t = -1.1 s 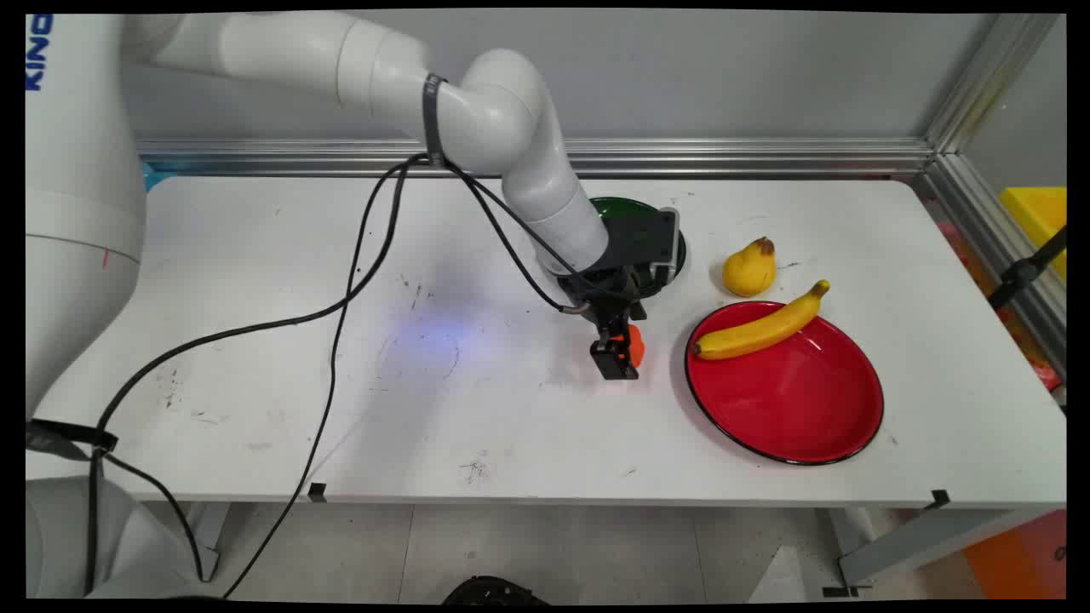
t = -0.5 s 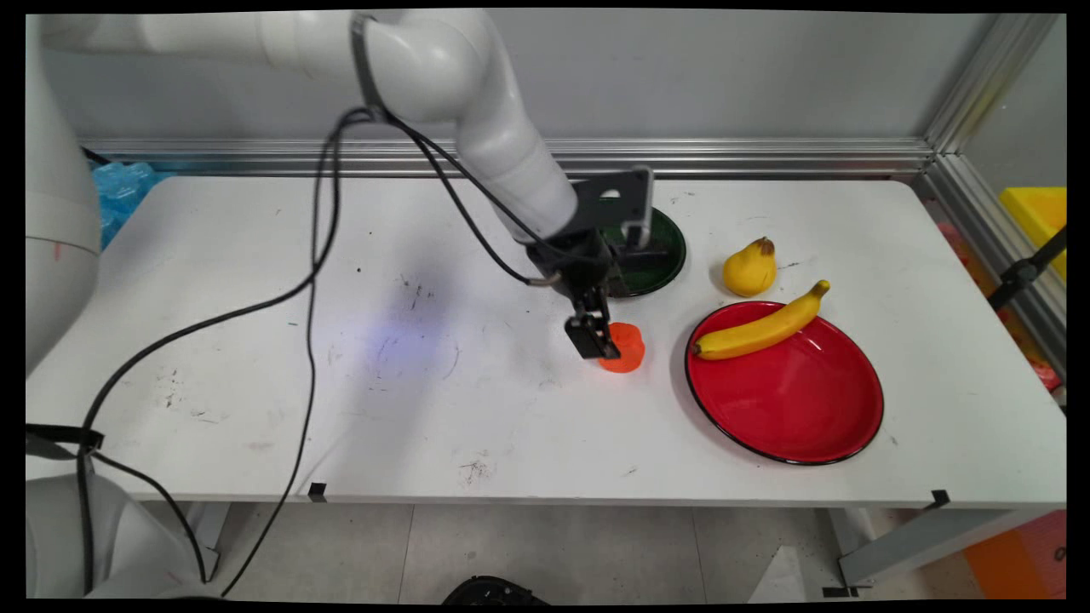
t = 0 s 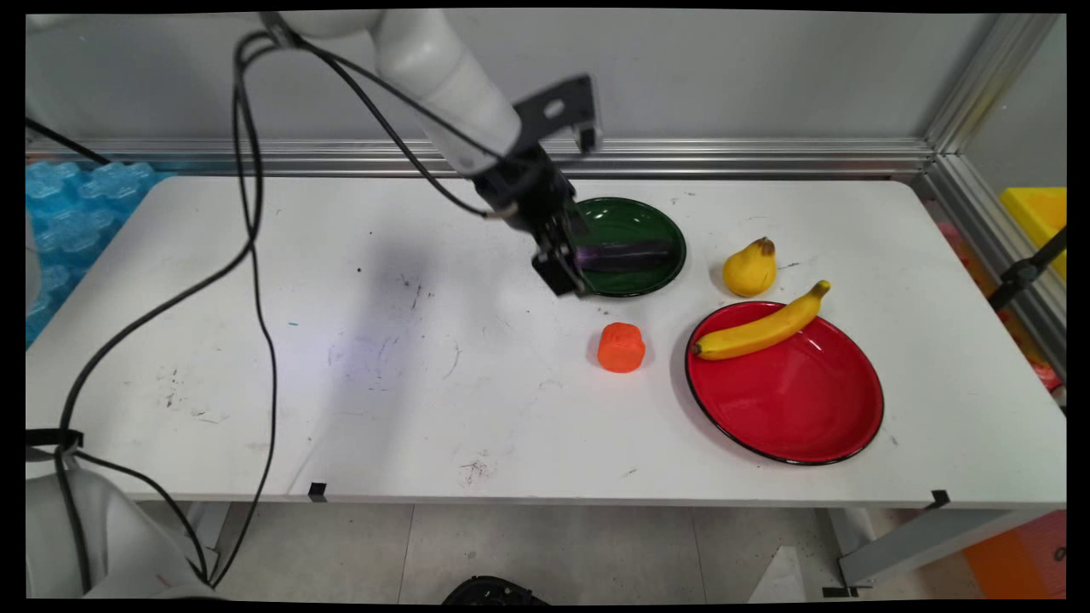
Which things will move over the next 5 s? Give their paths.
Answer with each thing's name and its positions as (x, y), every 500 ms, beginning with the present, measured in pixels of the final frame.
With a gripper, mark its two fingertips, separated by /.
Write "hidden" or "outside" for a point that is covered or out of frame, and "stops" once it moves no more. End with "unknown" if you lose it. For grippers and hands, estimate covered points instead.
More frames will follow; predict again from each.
purple eggplant: (613, 257) (613, 257) (613, 257) (613, 257) (613, 257) (613, 254) (613, 251) (609, 264) (605, 279) (604, 310) (605, 358)
robot gripper: (579, 295)/(582, 233) (566, 234)/(558, 179) (586, 236)/(572, 184) (608, 254)/(595, 205) (623, 269)/(611, 222) (624, 266)/(616, 231) (623, 261)/(619, 237) (618, 275)/(616, 253) (611, 292)/(612, 269) (608, 324)/(611, 300) (609, 373)/(613, 347)

